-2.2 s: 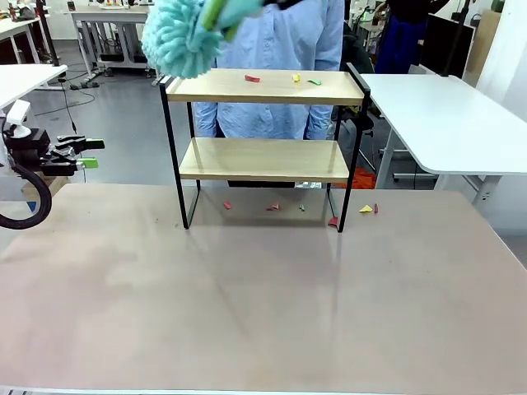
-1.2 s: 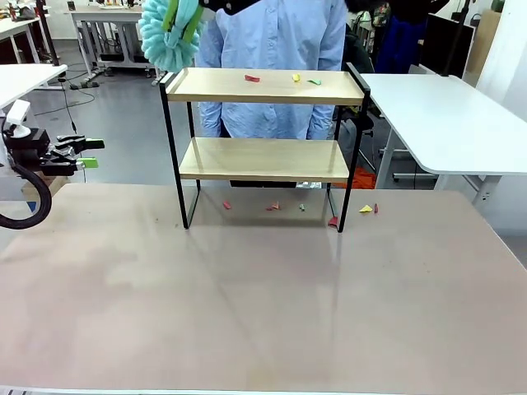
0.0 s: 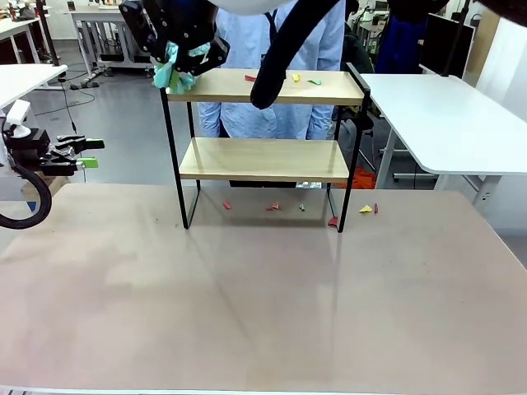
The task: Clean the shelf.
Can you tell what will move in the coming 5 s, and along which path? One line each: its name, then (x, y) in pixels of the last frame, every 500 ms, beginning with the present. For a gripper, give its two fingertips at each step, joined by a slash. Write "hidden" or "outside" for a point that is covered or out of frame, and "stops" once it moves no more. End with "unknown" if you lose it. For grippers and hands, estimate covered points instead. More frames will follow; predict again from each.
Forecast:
turquoise microfiber duster: (177, 66) (181, 74) (193, 75) (230, 77) (282, 76) (326, 72) (345, 67) (326, 67) (280, 58) (254, 71) (310, 174)
long red paper scrap: (252, 79) hidden hidden (252, 79) hidden hidden (353, 163) (347, 227) stops
yellow paper scrap: (296, 78) (296, 78) (296, 78) hidden (296, 78) hidden (351, 191) (340, 216) (340, 216) (340, 216) hidden
green paper scrap: (315, 81) (315, 81) (315, 81) (315, 81) (323, 82) (336, 83) hidden (362, 190) (362, 190) (362, 190) hidden
robot's right gripper: (171, 83)/(163, 79) (176, 92)/(168, 89) (175, 93)/(167, 90) (224, 100)/(217, 97) (271, 99)/(264, 96) (324, 104)/(318, 102) (348, 94)/(342, 92) (341, 97)/(334, 94) (323, 55)/(317, 51) (336, 89)/(334, 88) (395, 168)/(395, 170)

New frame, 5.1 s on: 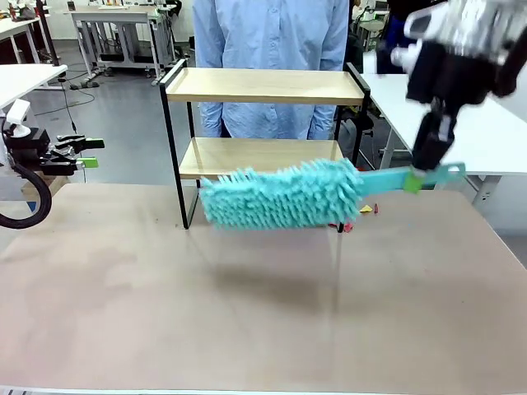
turquoise microfiber duster: (321, 194) (366, 259) (368, 263) (368, 263) (368, 263) (368, 263) (364, 260) (360, 258) (355, 255) (302, 241) (247, 227)
robot's right gripper: (405, 184)/(405, 187) (451, 249)/(451, 252) (452, 252)/(453, 255) (452, 252)/(452, 255) (452, 252)/(452, 255) (452, 252)/(452, 255) (452, 252)/(452, 255) (452, 252)/(452, 255) (447, 251)/(447, 254) (369, 248)/(365, 250) (289, 248)/(283, 249)

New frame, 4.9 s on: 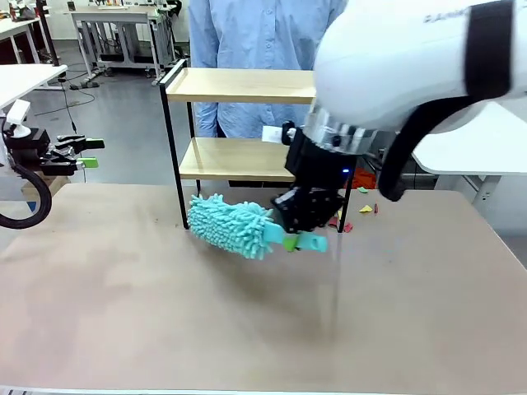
turquoise microfiber duster: (249, 228) (238, 223) (227, 219) (218, 214) (210, 210) (205, 208) (207, 216) (207, 216) (246, 215) (303, 217) (333, 219)
robot's right gripper: (300, 250)/(294, 251) (285, 248)/(279, 249) (274, 248)/(268, 248) (237, 239)/(231, 238) (216, 234)/(210, 233) (201, 227)/(196, 226) (206, 242)/(201, 241) (205, 241)/(200, 240) (246, 241)/(241, 240) (311, 252)/(306, 251) (344, 255)/(338, 254)

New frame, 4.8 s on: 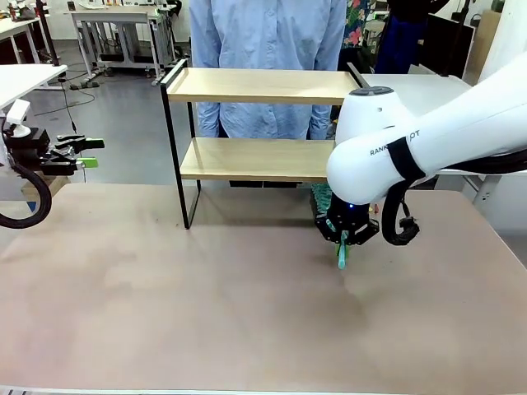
turquoise microfiber duster: (333, 219) (333, 219) (332, 221) (330, 223) (328, 225) (383, 240) (404, 250) (416, 259) (412, 248) (406, 230) (401, 211)
robot's left gripper: (97, 164)/(103, 145) (97, 164)/(103, 145) (97, 164)/(103, 145) (97, 164)/(103, 145) (97, 164)/(103, 145) (97, 164)/(103, 145) (97, 164)/(103, 144) (97, 164)/(103, 144) (97, 164)/(103, 144) (96, 164)/(102, 145) (72, 175)/(82, 155)
robot's right gripper: (342, 256)/(337, 255) (342, 256)/(336, 255) (333, 247)/(328, 246) (338, 248)/(333, 248) (376, 252)/(372, 252) (461, 252)/(459, 254) outside outside outside outside (502, 216)/(503, 219)

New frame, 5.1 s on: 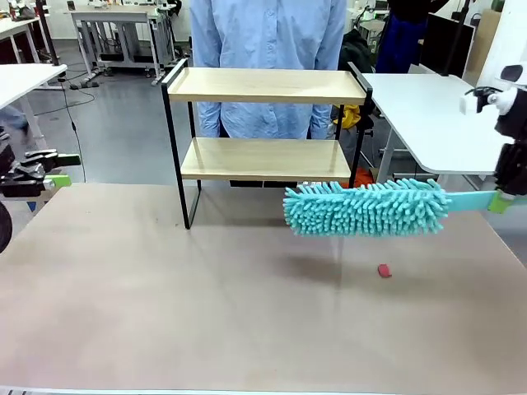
turquoise microfiber duster: (399, 207) (368, 183) (356, 187) (346, 191) (347, 191) stops
robot's left gripper: (70, 179)/(80, 159) (85, 203)/(95, 184) (116, 203)/(125, 189) (122, 208)/(132, 194) (137, 212)/(146, 196) (198, 211)/(203, 190) (232, 207)/(231, 187) (255, 207)/(252, 187) (278, 208)/(275, 188) (294, 207)/(292, 198) (294, 202)/(294, 201)
robot's right gripper: (495, 212)/(496, 214) (449, 189)/(451, 192) (428, 189)/(431, 192) stops

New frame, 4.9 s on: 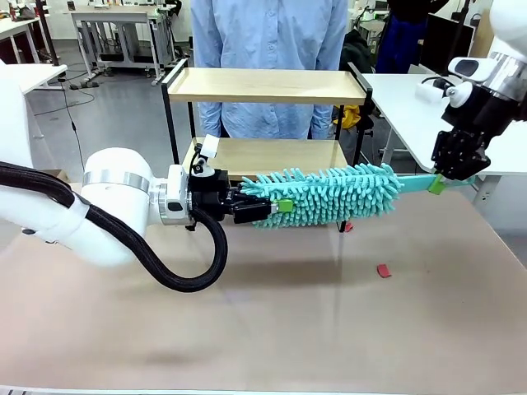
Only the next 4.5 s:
turquoise microfiber duster: (348, 194) (349, 196) (349, 197) (352, 199) (352, 200) (352, 200) (347, 191) (291, 97) (198, 41) (111, 29)
robot's left gripper: (293, 207)/(291, 197) (293, 204)/(292, 201) (293, 205)/(293, 202) (292, 206)/(292, 202) (293, 207)/(292, 203) (293, 207)/(292, 203) (289, 200)/(289, 196) (251, 115)/(250, 114) (163, 53)/(161, 53) (65, 37)/(60, 39)
robot's right gripper: (428, 190)/(431, 193) (428, 192)/(431, 195) (429, 192)/(431, 195) (424, 187)/(432, 196) (451, 117)/(464, 130) (525, 61)/outside (514, 65)/(521, 73) stops

